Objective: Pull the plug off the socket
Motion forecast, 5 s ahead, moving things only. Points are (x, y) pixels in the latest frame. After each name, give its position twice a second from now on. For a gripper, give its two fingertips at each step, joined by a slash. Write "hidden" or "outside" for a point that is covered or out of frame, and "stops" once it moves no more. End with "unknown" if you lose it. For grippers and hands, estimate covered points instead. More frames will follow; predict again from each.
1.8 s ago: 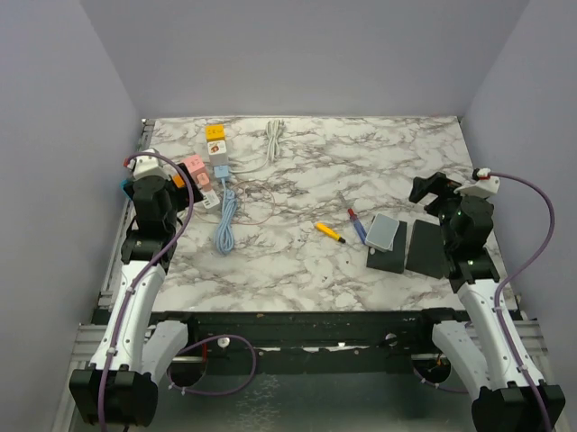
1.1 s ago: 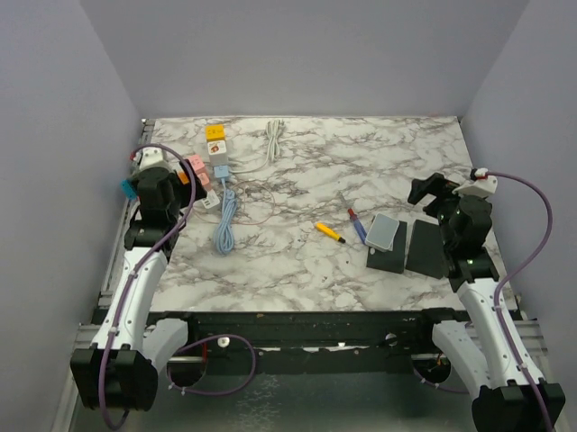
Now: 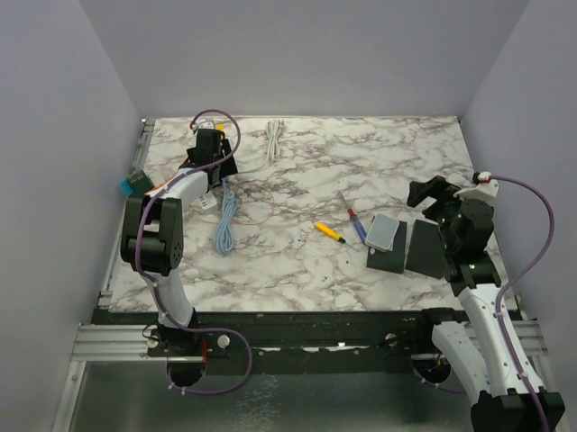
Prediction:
yellow cube plug: (215, 133) hidden hidden (215, 133) (215, 133) (223, 132) (252, 137) (286, 152) (309, 196) (315, 206) (318, 212)
white cube plug: hidden hidden hidden hidden hidden hidden hidden (274, 167) (293, 205) hidden hidden
light blue power strip: hidden hidden hidden hidden hidden (223, 158) (247, 165) (276, 182) (292, 219) (299, 227) (303, 232)
bundled light blue cord: (225, 220) (225, 220) (225, 220) (225, 220) (225, 220) (221, 221) (228, 227) (238, 239) (238, 263) (236, 267) (236, 270)
robot's left gripper: (210, 172)/(230, 167) (215, 170)/(232, 165) (212, 171)/(230, 167) (214, 178)/(228, 174) (216, 177)/(228, 175) (218, 172)/(230, 170) (230, 162)/(244, 163) (262, 190)/(274, 195) (278, 224)/(289, 231) (286, 234)/(295, 243) (277, 229)/(298, 247)
robot's right gripper: (414, 182)/(442, 194) (411, 182)/(438, 195) (411, 182)/(438, 195) (411, 183)/(438, 195) (410, 183)/(437, 195) (406, 184)/(433, 196) (405, 185)/(432, 196) (383, 191)/(408, 194) (375, 196)/(398, 196) stops

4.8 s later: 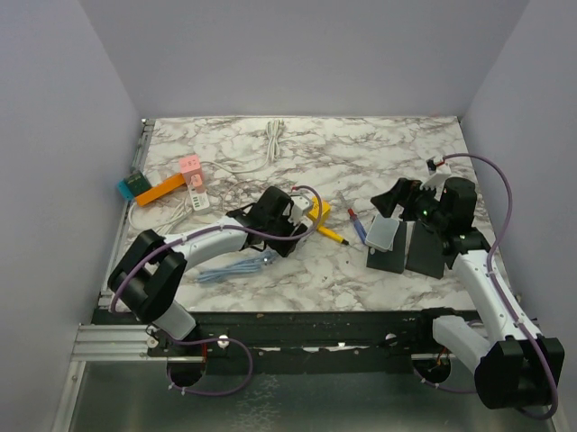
yellow cube plug: (318, 212) (318, 212) (317, 212) (317, 212) (318, 217) (318, 224) (320, 231) stops
light blue power strip: (303, 232) (303, 233) (303, 233) (303, 233) (302, 237) (301, 243) (300, 248) stops
yellow-handled screwdriver: (334, 236) (334, 236) (334, 236) (334, 236) (336, 239) (337, 243) (338, 249) stops
robot's left gripper: (280, 236)/(294, 249) (284, 206)/(308, 224) (294, 208)/(319, 222) (289, 212)/(313, 228) (294, 222)/(309, 233) (296, 234)/(307, 247) (294, 236)/(308, 256) (290, 236)/(305, 258) (288, 242)/(301, 259) stops
robot's right gripper: (373, 199)/(396, 199) (373, 195)/(397, 196) (380, 192)/(404, 192) (377, 196)/(401, 196) (377, 197)/(401, 197) (374, 199)/(397, 197) (370, 206)/(392, 204) (342, 224)/(363, 218) (318, 239)/(340, 227) (316, 242)/(338, 230) (313, 241)/(336, 229)

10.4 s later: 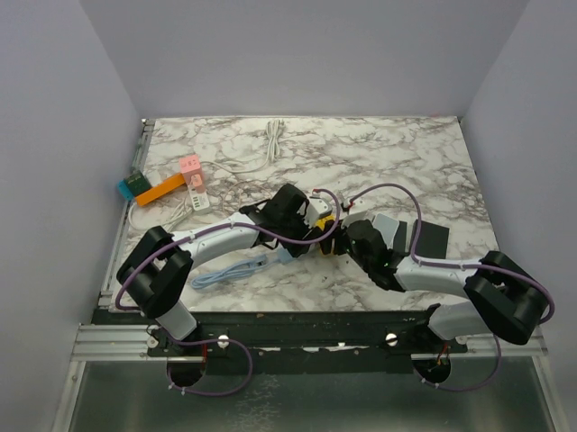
yellow cube plug: (327, 228) (328, 229) (329, 229) (329, 229) (329, 229) (329, 229) (331, 228) (331, 228) (333, 228) (338, 227) (344, 222)
robot's right gripper: (319, 234)/(336, 229) (318, 238)/(336, 234) (322, 237)/(340, 233) (323, 236)/(340, 232) (320, 239)/(338, 234) (320, 238)/(338, 234) (322, 235)/(340, 231) (325, 232)/(342, 228) (324, 237)/(342, 233) (329, 236)/(348, 232) (335, 231)/(353, 228)

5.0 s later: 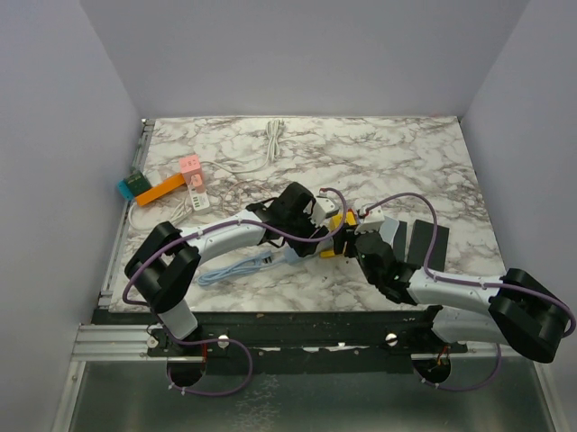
yellow cube plug: (343, 222) (353, 211) (368, 195) (367, 196) (364, 201) (363, 202) (362, 202) (361, 188) stops
light blue power strip: (313, 245) (312, 243) (310, 240) (308, 239) stops
robot's left gripper: (302, 237)/(312, 251) (300, 234)/(312, 247) (297, 232)/(310, 243) (296, 231)/(309, 242) (295, 231)/(308, 241) (295, 231)/(308, 241) (295, 231)/(308, 241) (295, 231)/(309, 242) (295, 231)/(308, 241) (289, 227)/(308, 240) (272, 214)/(297, 231)
robot's right gripper: (335, 231)/(353, 228) (346, 217)/(365, 217) (369, 197)/(388, 200) (362, 194)/(381, 196) (360, 196)/(379, 198) (360, 196)/(378, 198) (359, 199)/(378, 201) (355, 198)/(382, 200) (357, 192)/(384, 194) (355, 210)/(381, 213) (347, 212)/(371, 210)

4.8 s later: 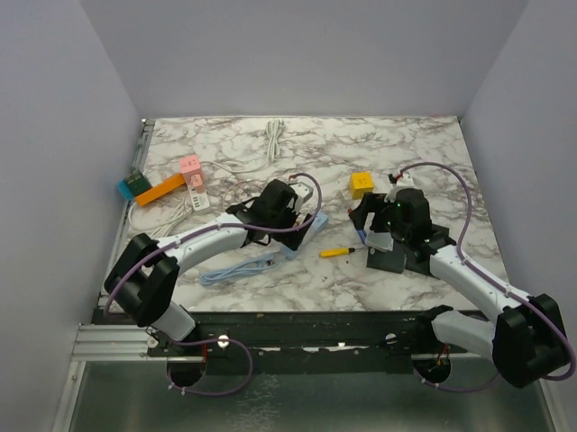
white cube plug: (302, 229) (303, 230) (303, 231) (304, 232) (304, 232) (305, 233) (314, 235) (318, 234) (320, 232) stops
light blue power strip: (305, 236) (305, 236) (305, 236) (305, 236) (305, 236) (306, 236) (314, 237) (317, 235) (318, 233) stops
robot's left gripper: (277, 224)/(300, 240) (259, 207)/(286, 222) (238, 207)/(267, 215) (243, 210)/(270, 218) (250, 215)/(277, 223) (255, 218)/(280, 226) (271, 224)/(293, 232) (285, 242)/(298, 245) (294, 243)/(300, 243) stops
robot's right gripper: (350, 213)/(374, 213) (335, 219)/(358, 211) (301, 232)/(321, 218) (291, 236)/(311, 221) (293, 235)/(311, 223) (295, 235)/(311, 225) (305, 237)/(321, 229) (306, 231)/(323, 223) stops

